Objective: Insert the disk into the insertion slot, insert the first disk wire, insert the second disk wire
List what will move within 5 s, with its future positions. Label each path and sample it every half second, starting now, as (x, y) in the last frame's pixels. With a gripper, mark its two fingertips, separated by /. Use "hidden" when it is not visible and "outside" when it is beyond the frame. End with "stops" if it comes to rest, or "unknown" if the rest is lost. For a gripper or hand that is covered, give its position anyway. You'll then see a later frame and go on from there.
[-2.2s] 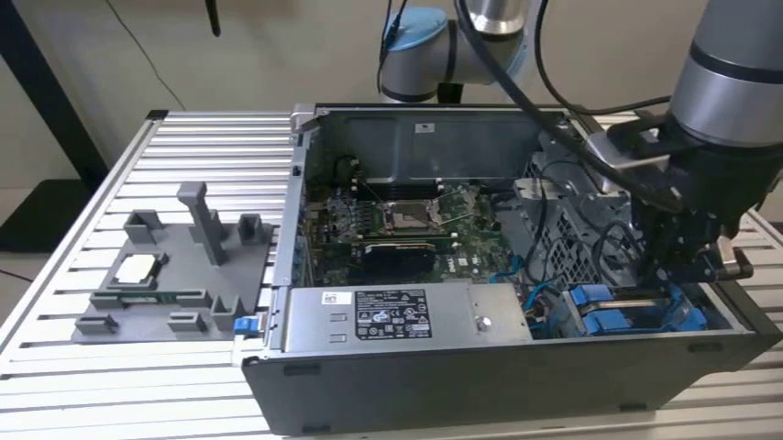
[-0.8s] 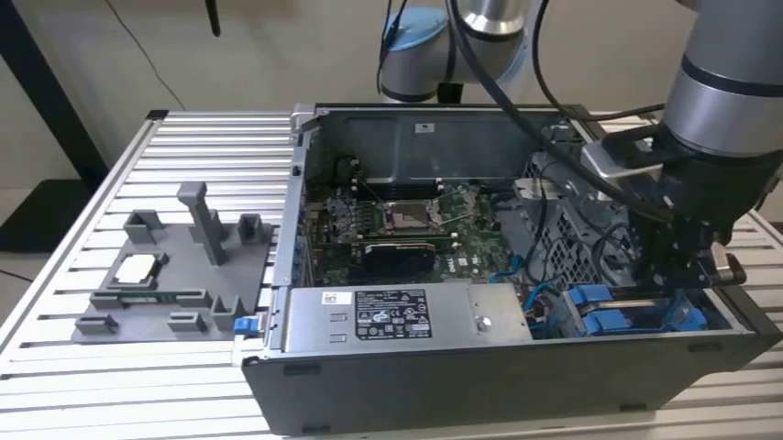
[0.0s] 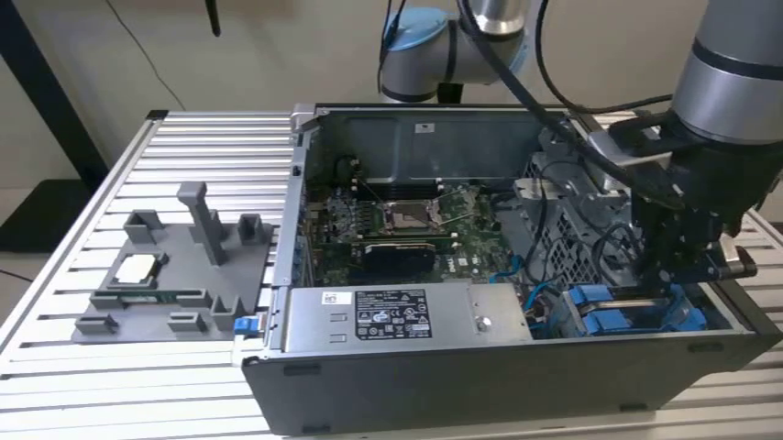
black disk cable: (625, 251) (628, 249) (631, 247) (634, 246) stops
gripper: (651, 267)/(660, 281) (661, 254)/(671, 268) (665, 249)/(675, 263) (665, 248)/(675, 262) (668, 248)/(678, 262) (676, 249)/(687, 263) (684, 248)/(696, 262) (674, 247)/(685, 260) (667, 239)/(677, 253) (670, 234)/(679, 248) (673, 235)/(682, 249)

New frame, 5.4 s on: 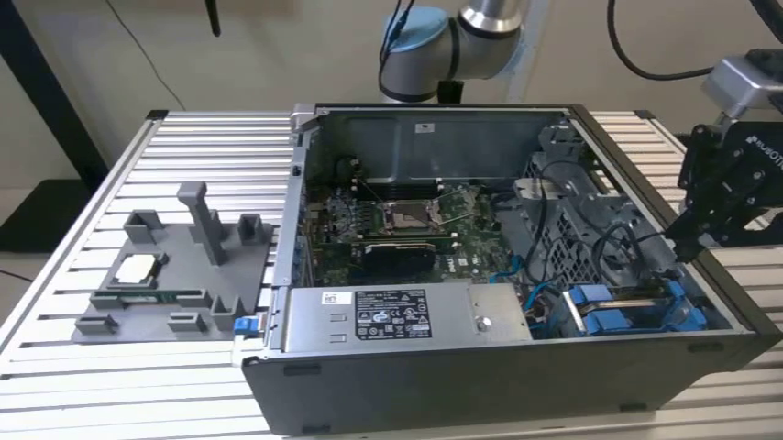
black disk cable: (639, 242) (639, 241) (640, 241) (640, 241) (640, 241) (640, 240) (639, 240) (638, 240) (635, 238) (628, 234) (621, 230)
gripper: (676, 237)/(685, 251) (683, 241)/(692, 256) (686, 244)/(696, 259) (684, 243)/(694, 258) (683, 244)/(693, 258) (683, 244)/(692, 258) (686, 248)/(690, 255) (686, 249)/(689, 254) (683, 246)/(686, 251) (673, 243)/(677, 248) (660, 240)/(663, 246)

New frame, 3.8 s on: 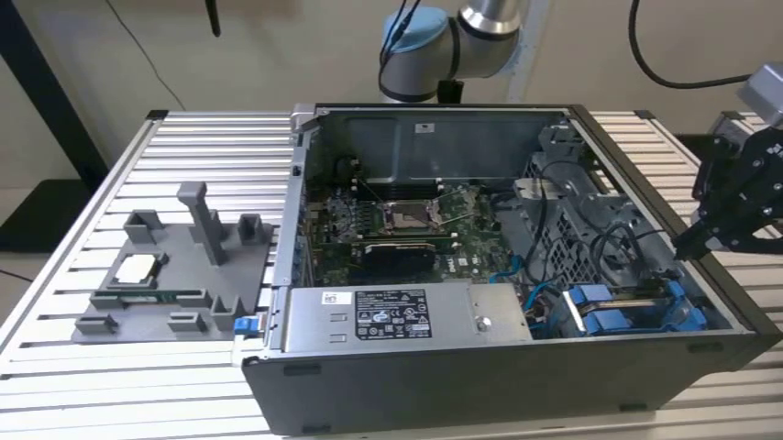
black disk cable: (637, 240) (630, 236) (623, 232) (616, 229) (608, 231) (607, 231) (606, 233) (605, 237) stops
gripper: (685, 247)/(688, 253) (678, 244)/(681, 249) (665, 241)/(669, 246) (645, 239)/(648, 244) (631, 239)/(634, 244) (630, 240)/(633, 245) (632, 247)/(635, 252) (627, 252)/(630, 257) (621, 255)/(624, 260) (623, 257)/(626, 263) (627, 260)/(630, 266)

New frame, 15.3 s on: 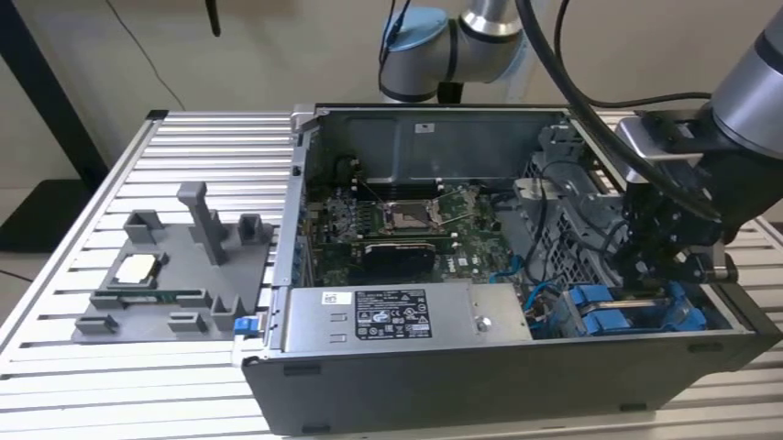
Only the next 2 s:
gripper: (624, 262)/(630, 274) (626, 264)/(631, 275) (627, 264)/(633, 276) (629, 263)/(634, 274) (639, 248)/(644, 260)

